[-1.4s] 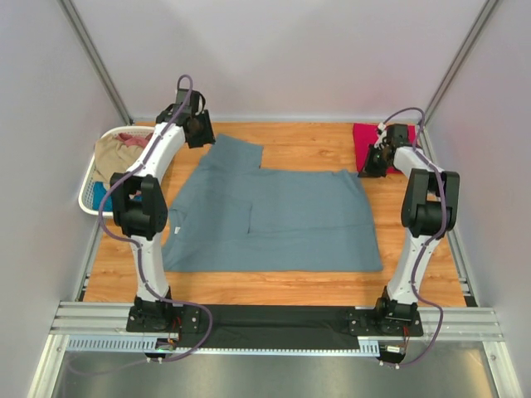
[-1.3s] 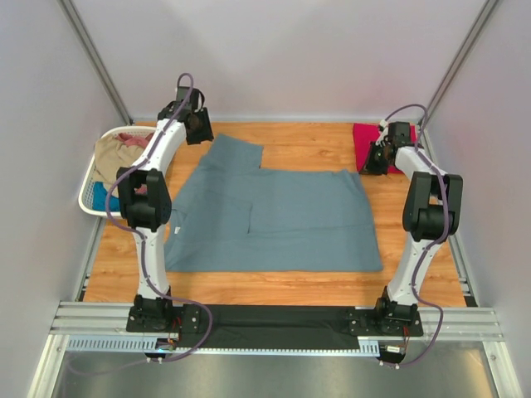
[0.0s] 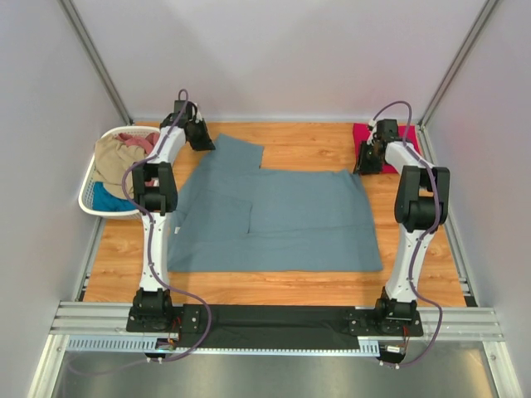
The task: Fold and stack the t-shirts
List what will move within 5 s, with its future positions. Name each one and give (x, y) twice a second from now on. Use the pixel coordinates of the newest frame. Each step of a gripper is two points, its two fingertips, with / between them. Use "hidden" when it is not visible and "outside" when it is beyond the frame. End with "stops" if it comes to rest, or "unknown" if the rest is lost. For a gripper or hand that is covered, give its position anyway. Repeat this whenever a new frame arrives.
grey-blue t-shirt: (266, 216) (266, 216) (267, 215) (268, 216) (270, 218) (271, 223) (270, 229) stops
robot's left gripper: (215, 148)/(215, 148) (219, 145)/(219, 145) (214, 127)/(214, 127) (207, 143)/(207, 143) (198, 153)/(198, 153) (193, 172)/(193, 172) (189, 192)/(189, 192) (190, 209)/(190, 209) (184, 208)/(187, 207) (204, 208)/(208, 207) (186, 222)/(194, 220)
robot's right gripper: (356, 172)/(362, 173) (358, 173)/(358, 173) (367, 164)/(367, 164) (370, 165)/(370, 165) (375, 168)/(375, 168) (378, 179)/(378, 179) (378, 196)/(378, 196) (375, 215)/(375, 215) (378, 212)/(382, 214) (356, 213)/(358, 214) (358, 216)/(361, 218)

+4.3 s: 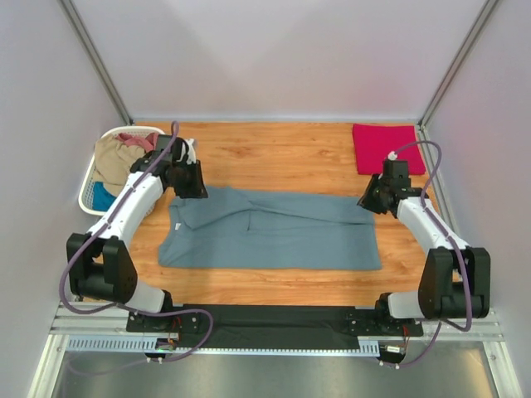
robot's left gripper: (203, 196)/(207, 195) (193, 225)/(197, 224) (186, 203)/(195, 201) (213, 177)/(221, 177) (219, 188)/(226, 189) (226, 190)/(226, 190) (228, 198)/(228, 198) (224, 207)/(226, 208) (219, 192)/(225, 194) (221, 185)/(226, 187) (220, 190)/(226, 192)
robot's right gripper: (359, 204)/(363, 205) (359, 221)/(361, 222) (341, 199)/(346, 201) (325, 204)/(331, 205) (324, 196)/(330, 196) (325, 196)/(331, 196) (326, 194)/(333, 195) (329, 201)/(336, 201) (331, 202)/(338, 203) (332, 199)/(339, 200) (333, 199)/(341, 199)

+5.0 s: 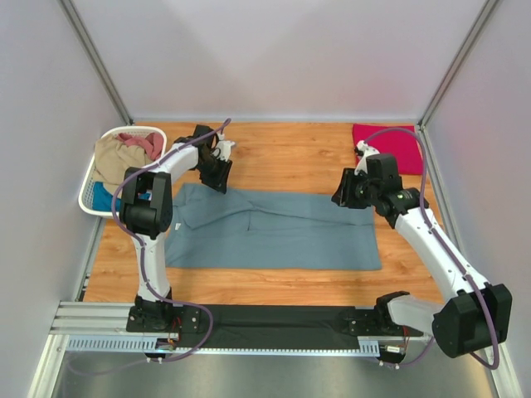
robot's left gripper: (220, 190)/(226, 192) (221, 193)/(225, 194) (222, 194)/(222, 194) (222, 194)/(222, 194) (230, 212)/(230, 212) (234, 227)/(234, 227) (232, 237)/(232, 237) (232, 227)/(235, 229) (207, 219)/(211, 219) (185, 233)/(192, 231) (191, 249)/(200, 245)
robot's right gripper: (333, 199)/(341, 199) (333, 199)/(341, 199) (333, 199)/(341, 199) (335, 198)/(342, 198) (338, 200)/(346, 201) (341, 205)/(349, 205) (342, 205)/(350, 206) (341, 205)/(349, 206) (334, 214)/(342, 215) (309, 223)/(316, 223) (252, 241)/(262, 240)

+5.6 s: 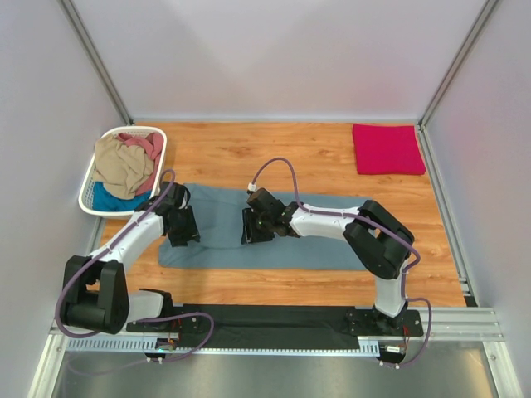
robot's left gripper: (187, 243)/(198, 240) (189, 246)/(197, 243) (185, 242)/(194, 238) (190, 238)/(195, 236) (191, 232)/(191, 232) (190, 244)/(190, 244) (190, 253)/(190, 253) (178, 244)/(179, 244) (184, 225)/(187, 224) (191, 201)/(194, 200) (185, 207)/(186, 206)
robot's right gripper: (243, 241)/(251, 240) (246, 241)/(246, 241) (245, 241)/(245, 241) (246, 241)/(246, 241) (247, 242)/(247, 242) (249, 236)/(249, 236) (252, 241)/(252, 241) (255, 247)/(261, 246) (291, 220)/(297, 220) (332, 204)/(338, 206) (352, 204)/(355, 205)

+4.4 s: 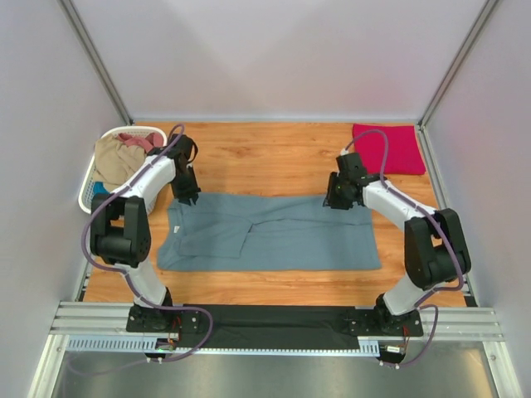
robot's left gripper: (192, 204)/(194, 203) (185, 207)/(186, 206) (186, 205)/(188, 204) (183, 188)/(187, 186) (184, 207)/(188, 206) (186, 207)/(190, 206) (183, 207)/(187, 206) (181, 207)/(184, 206) (177, 208)/(181, 207) (181, 218)/(185, 216) (186, 244)/(190, 242)
robot's right gripper: (324, 205)/(330, 206) (350, 204)/(354, 206) (352, 202)/(357, 205) (304, 208)/(313, 210) (247, 236)/(256, 237) (238, 243)/(246, 244) (242, 247)/(245, 247) (243, 246)/(243, 246) (239, 244)/(239, 244) (240, 244)/(240, 244) (246, 248)/(246, 248)

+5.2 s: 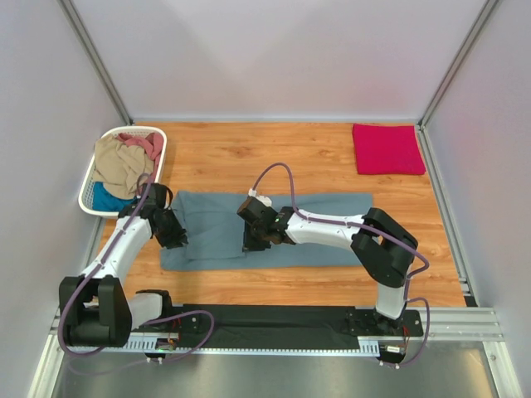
robot's left gripper: (183, 244)/(186, 242) (191, 251)/(191, 251) (187, 249)/(187, 249) (180, 236)/(180, 236) (187, 213)/(188, 212) (184, 208)/(185, 208) (189, 197)/(192, 196) (185, 196)/(187, 195) (180, 197)/(183, 196) (184, 192)/(187, 191) (192, 197)/(196, 196)
robot's right gripper: (245, 249)/(245, 249) (246, 249)/(246, 249) (247, 247)/(247, 247) (250, 246)/(250, 246) (257, 248)/(257, 248) (258, 247)/(261, 246) (278, 230)/(282, 230) (339, 212)/(343, 214) (368, 213)/(371, 215) (370, 208)/(376, 212) (377, 213)/(380, 215)

